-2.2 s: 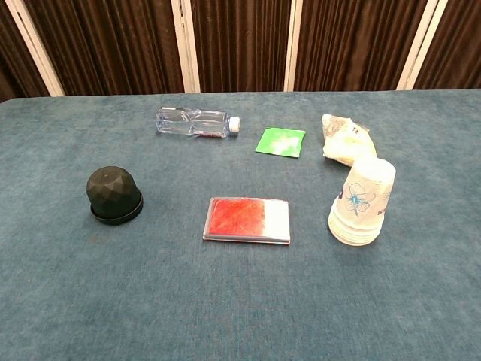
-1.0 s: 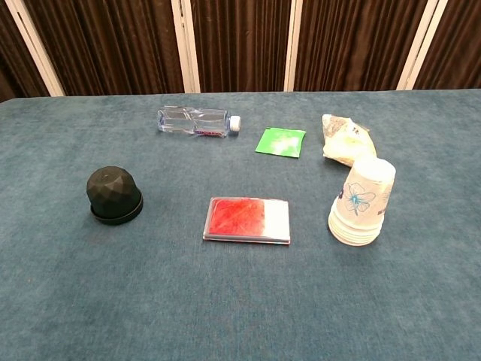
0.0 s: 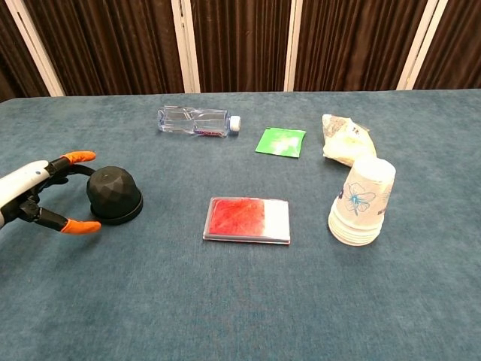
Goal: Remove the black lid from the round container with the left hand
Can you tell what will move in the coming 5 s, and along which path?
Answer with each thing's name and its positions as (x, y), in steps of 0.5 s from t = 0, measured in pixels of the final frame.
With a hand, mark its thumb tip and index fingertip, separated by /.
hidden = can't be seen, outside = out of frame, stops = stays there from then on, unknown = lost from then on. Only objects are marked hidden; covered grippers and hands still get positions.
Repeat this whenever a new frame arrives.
black faceted lid: (113, 193) (113, 193) (116, 192) (116, 183) (112, 151) (105, 82) (108, 55) (120, 65) (42, 121) (23, 66) (71, 132)
round black container base: (117, 205) (117, 205) (119, 204) (120, 195) (119, 163) (114, 97) (117, 71) (129, 79) (53, 134) (33, 82) (80, 147)
robot hand with orange fingertips: (101, 225)/(95, 155) (115, 227)/(110, 159) (120, 220)/(114, 157) (121, 211)/(116, 151) (119, 180)/(112, 120) (108, 114)/(91, 47) (109, 90)/(85, 20) (125, 102)/(99, 32) (51, 151)/(33, 89) (26, 105)/(0, 26) (73, 164)/(65, 96)

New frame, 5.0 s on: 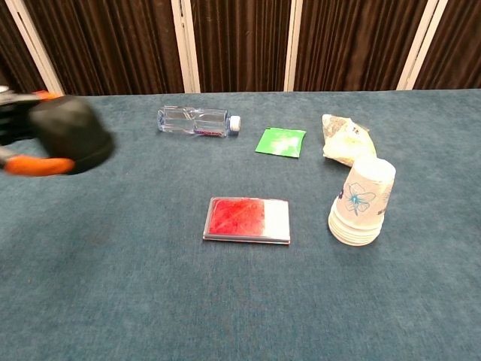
black faceted lid: (71, 132) hidden hidden (106, 165) (131, 184) (138, 193) (134, 197) (135, 196) (134, 197) (137, 191) (155, 174)
round black container base: (80, 147) hidden hidden (112, 179) (135, 197) (140, 206) (137, 208) stops
robot hand with orange fingertips: (73, 164)/(65, 96) outside outside (108, 194)/(99, 138) (133, 211)/(127, 157) (137, 222)/(135, 167) (128, 222)/(127, 167) (122, 211)/(128, 154) (129, 209)/(135, 151) (136, 198)/(140, 140) (154, 180)/(156, 119)

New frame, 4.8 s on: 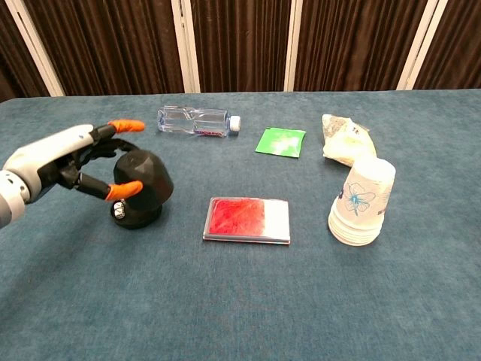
black faceted lid: (144, 180) (170, 167) (180, 183) (183, 182) (182, 183) (180, 183) (178, 174) (186, 165) (195, 177) (195, 183) (195, 183)
robot hand with orange fingertips: (142, 185)/(144, 126) (172, 173)/(173, 113) (187, 187)/(185, 135) (190, 188)/(189, 137) (198, 187)/(200, 138) (195, 190)/(198, 141) (190, 177)/(190, 134) (198, 167)/(197, 126) (205, 178)/(206, 141) (204, 189)/(204, 123) (101, 147)/(106, 67)

